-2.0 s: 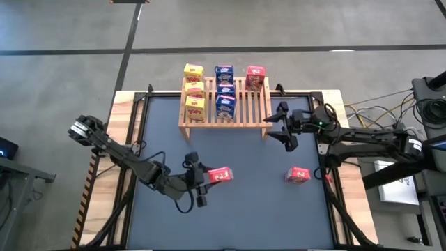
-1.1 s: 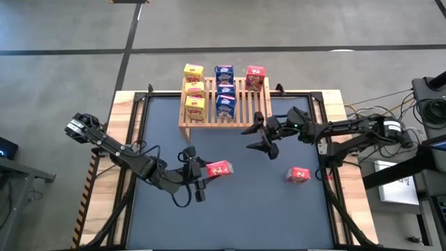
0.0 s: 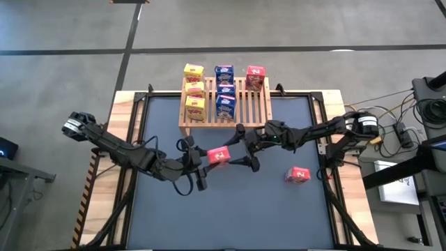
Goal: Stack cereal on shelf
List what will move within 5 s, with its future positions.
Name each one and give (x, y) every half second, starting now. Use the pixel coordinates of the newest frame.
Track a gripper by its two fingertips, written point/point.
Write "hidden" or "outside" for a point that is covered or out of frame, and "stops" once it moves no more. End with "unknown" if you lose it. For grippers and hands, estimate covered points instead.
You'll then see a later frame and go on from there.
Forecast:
small red cereal box: (219, 156) (220, 156) (221, 155) (221, 153) (221, 152) (225, 147) (233, 138) (242, 129) (251, 117) (261, 100) (256, 98)
robot's left gripper: (217, 152)/(220, 161) (216, 152)/(219, 161) (219, 150)/(222, 159) (220, 146)/(223, 155) (220, 146)/(223, 155) (220, 146)/(223, 155) (220, 146)/(224, 157) (206, 144)/(211, 160) (199, 147)/(203, 162) (192, 154)/(192, 170) (193, 153)/(193, 169)
robot's right gripper: (229, 161)/(223, 145) (229, 166)/(221, 151) (228, 164)/(221, 150) (226, 162)/(220, 147) (226, 161)/(220, 147) (224, 159)/(220, 149) (224, 159)/(221, 150) (230, 151)/(227, 142) (256, 115)/(257, 106) (263, 107)/(263, 98) (258, 104)/(259, 97)

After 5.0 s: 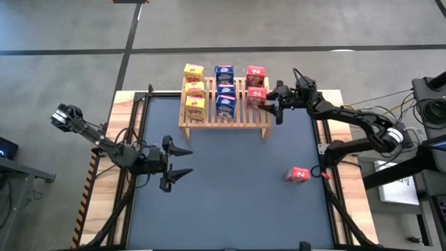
small red cereal box: (298, 176) (298, 176) (298, 176) (298, 176) (298, 176) (298, 176) (298, 176) (298, 176) (298, 176) (289, 166) (281, 157)
robot's left gripper: (193, 153)/(193, 169) (193, 153)/(193, 169) (193, 154)/(193, 169) (193, 154)/(193, 169) (199, 157)/(200, 173) (209, 160)/(211, 176) (210, 159)/(212, 175) (213, 163)/(214, 178) stops
robot's right gripper: (258, 104)/(259, 97) (258, 105)/(258, 97) (258, 106)/(259, 95) (271, 109)/(273, 97) (282, 131)/(280, 117) (279, 151)/(275, 137) (286, 173)/(284, 159) (296, 182)/(297, 168) (298, 180)/(299, 167) (298, 178)/(299, 169) (292, 176)/(292, 168)

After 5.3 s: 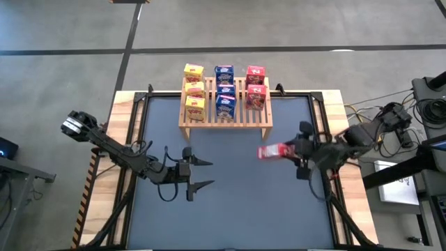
small red cereal box: (276, 151) (266, 123) (261, 112) (258, 111) stops
robot's left gripper: (213, 165)/(214, 180) (213, 164)/(214, 180) (213, 164)/(214, 180) (213, 165)/(214, 180) (213, 165)/(214, 180) (213, 165)/(214, 180) (213, 164)/(215, 180) (206, 159)/(207, 174) (188, 143)/(190, 158) (178, 136)/(180, 147) (171, 137)/(171, 141)
robot's right gripper: (282, 157)/(282, 147) (268, 127)/(268, 117) (260, 118)/(260, 109) (261, 112)/(262, 104) (259, 114)/(260, 105) (257, 114)/(257, 101) (261, 111)/(262, 97) (272, 104)/(275, 90) (276, 111)/(280, 99) (277, 129)/(278, 119) (278, 131)/(279, 129)

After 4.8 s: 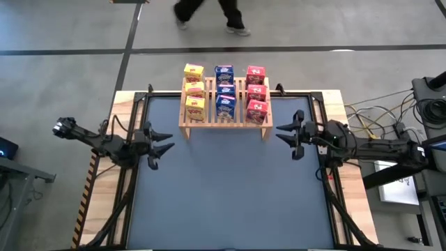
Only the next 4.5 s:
robot's right gripper: (277, 133)/(277, 127) (286, 131)/(286, 130) (282, 137)/(282, 137) (284, 128)/(284, 128) stops

